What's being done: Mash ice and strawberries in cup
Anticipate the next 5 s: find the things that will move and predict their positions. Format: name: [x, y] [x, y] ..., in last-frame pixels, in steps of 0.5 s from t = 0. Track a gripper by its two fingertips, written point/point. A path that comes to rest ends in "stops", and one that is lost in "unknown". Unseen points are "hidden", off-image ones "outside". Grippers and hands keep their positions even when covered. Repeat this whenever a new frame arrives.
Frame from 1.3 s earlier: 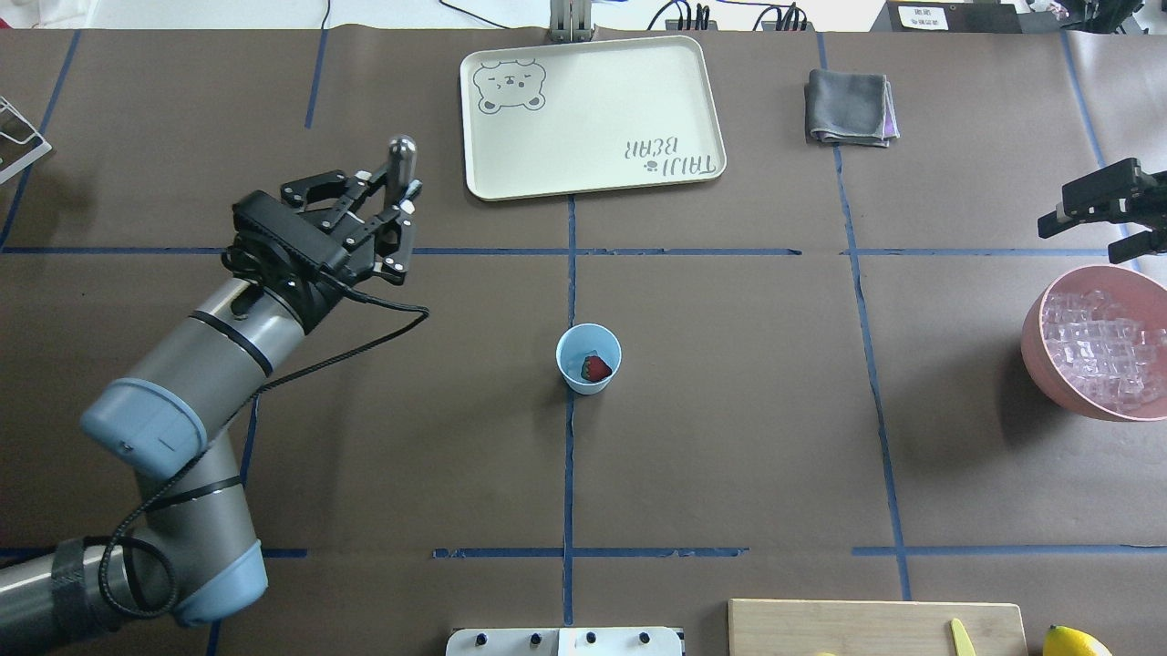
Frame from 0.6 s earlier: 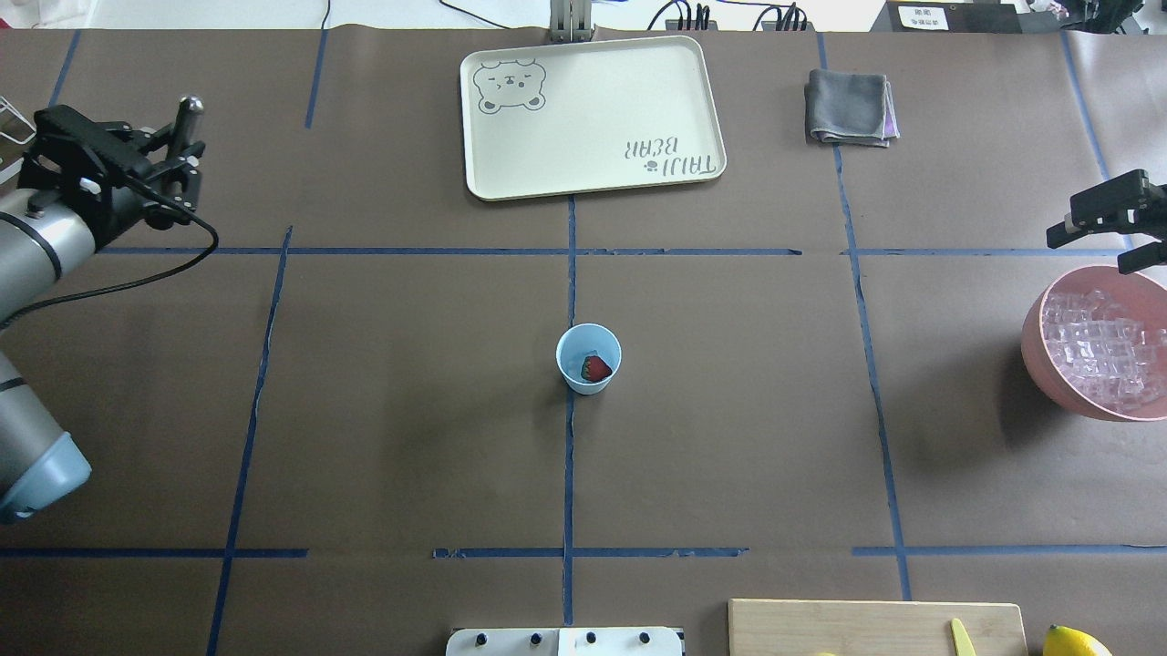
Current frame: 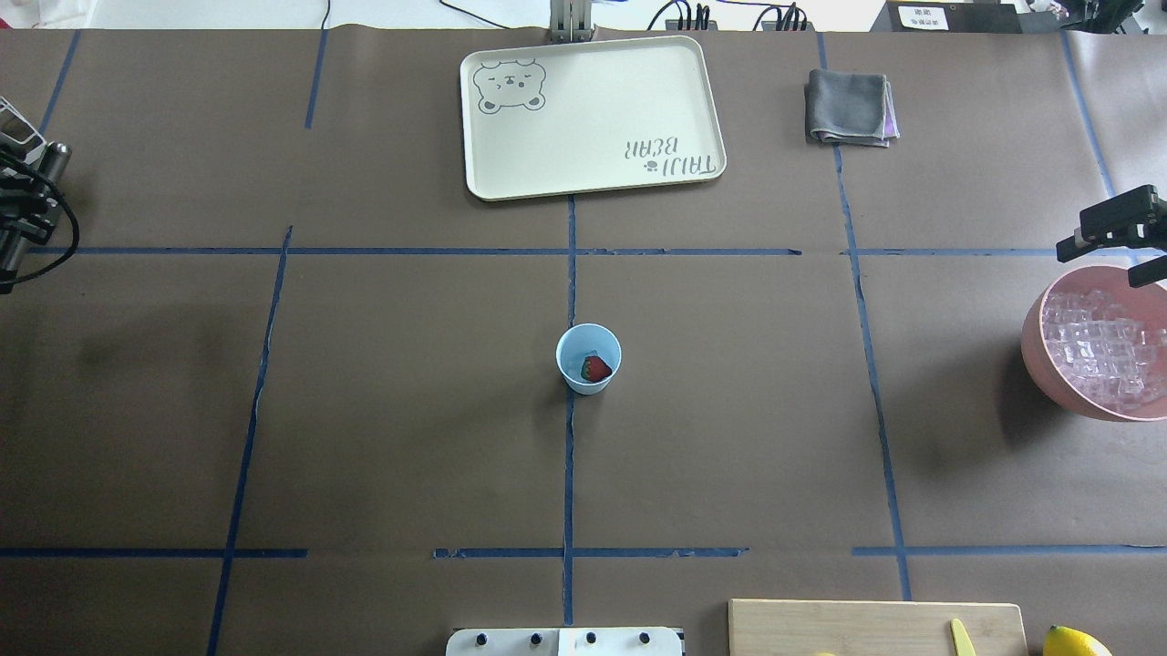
steel muddler rod: [29, 219] [12, 271] [3, 325] [9, 352] [14, 356] [27, 357] stops
robot's left gripper: [35, 183]/[58, 197] outside outside/[22, 313] [9, 326]/[33, 329] [13, 327]/[36, 329] [9, 325]/[39, 328] outside/[57, 301] outside outside outside outside
robot's right gripper: [1059, 255]/[1126, 278] [1059, 255]/[1126, 278] [1059, 254]/[1125, 277] [1059, 254]/[1125, 277] [1059, 254]/[1126, 277] [1059, 254]/[1126, 277] [1060, 242]/[1127, 266] [1116, 214]/outside outside outside outside

